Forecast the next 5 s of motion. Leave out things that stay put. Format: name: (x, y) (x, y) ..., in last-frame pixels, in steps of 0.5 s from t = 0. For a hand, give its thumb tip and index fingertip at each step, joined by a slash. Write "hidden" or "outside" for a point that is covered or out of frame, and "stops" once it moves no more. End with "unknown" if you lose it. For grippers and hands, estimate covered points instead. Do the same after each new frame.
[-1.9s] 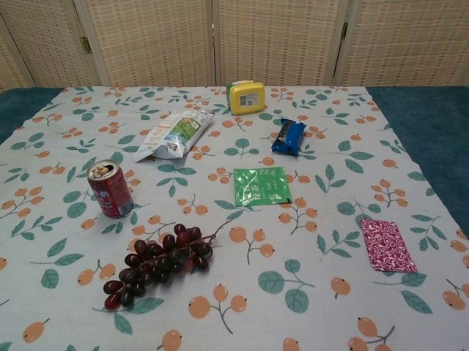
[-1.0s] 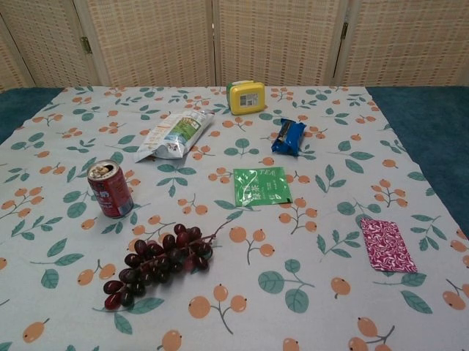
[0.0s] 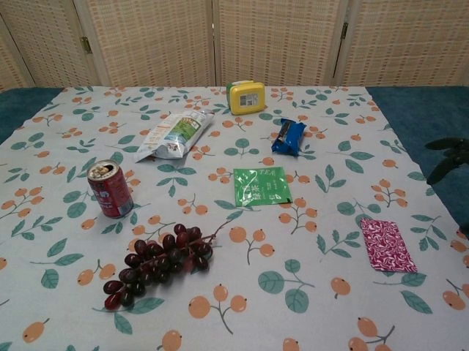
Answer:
magenta patterned playing card: (388, 245) (388, 245) (388, 245) (405, 247) (445, 250) (450, 250) (452, 251) (456, 253) stops
magenta patterned playing card: (388, 246) (388, 246) (388, 246) (398, 246) (407, 247) stops
right robot hand: (461, 228)/(429, 182) (418, 268)/(393, 224) (397, 277)/(377, 235) (410, 282)/(391, 240) (452, 284)/(434, 245) (449, 278)/(433, 239) (441, 274)/(426, 236) (439, 271)/(423, 233) (445, 287)/(419, 236) (437, 283)/(408, 226) (426, 273)/(399, 215)

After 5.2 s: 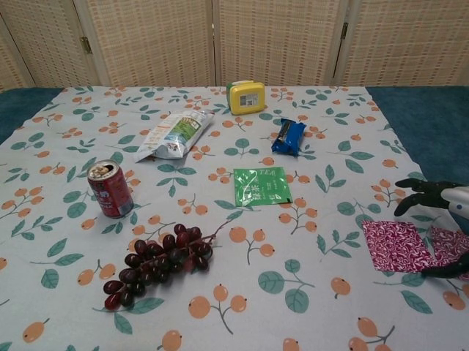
magenta patterned playing card: (406, 247) (399, 233) (389, 215) (379, 202) (373, 196) stops
magenta patterned playing card: (388, 246) (388, 246) (388, 246) (388, 246) (388, 246) (388, 246) (388, 246) (388, 246) (389, 248) (406, 240) (439, 237)
right robot hand: (424, 272)/(397, 214) (415, 256)/(394, 202) (404, 236)/(386, 186) (393, 219)/(378, 173) (389, 220)/(373, 173) (396, 246)/(374, 192) (402, 268)/(378, 213) (396, 272)/(373, 218) (398, 276)/(374, 221) (420, 266)/(399, 215) (454, 261)/(439, 215)

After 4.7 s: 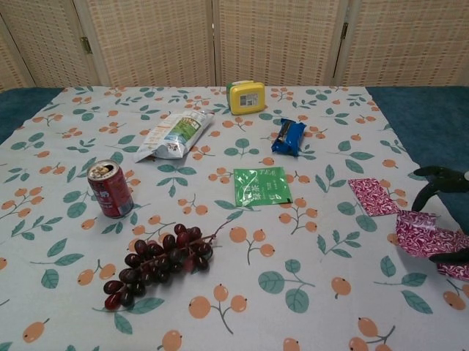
magenta patterned playing card: (374, 196) (374, 196) (374, 196) (374, 196) (374, 196) (374, 196) (374, 196) (372, 195) (373, 194) (403, 194) (449, 220)
magenta patterned playing card: (417, 234) (454, 238) (455, 240) (457, 247) (457, 252) stops
right robot hand: (432, 258)/(415, 210) (468, 263)/(456, 218) (468, 266)/(454, 219) (468, 272)/(451, 221) (462, 248)/(447, 193) (417, 217)/(398, 168) (392, 214)/(372, 170) (385, 215)/(364, 173) (386, 214)/(370, 175) (419, 216)/(405, 178) (461, 246)/(452, 204)

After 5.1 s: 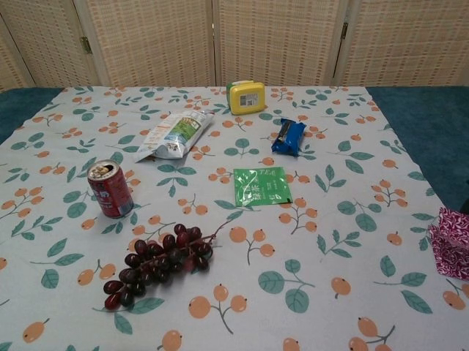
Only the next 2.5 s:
magenta patterned playing card: (458, 228) (455, 240) (456, 246) (457, 252) stops
right robot hand: (468, 255)/(461, 213) (468, 267)/(457, 222) (468, 271)/(454, 224) (468, 274)/(451, 225) outside outside

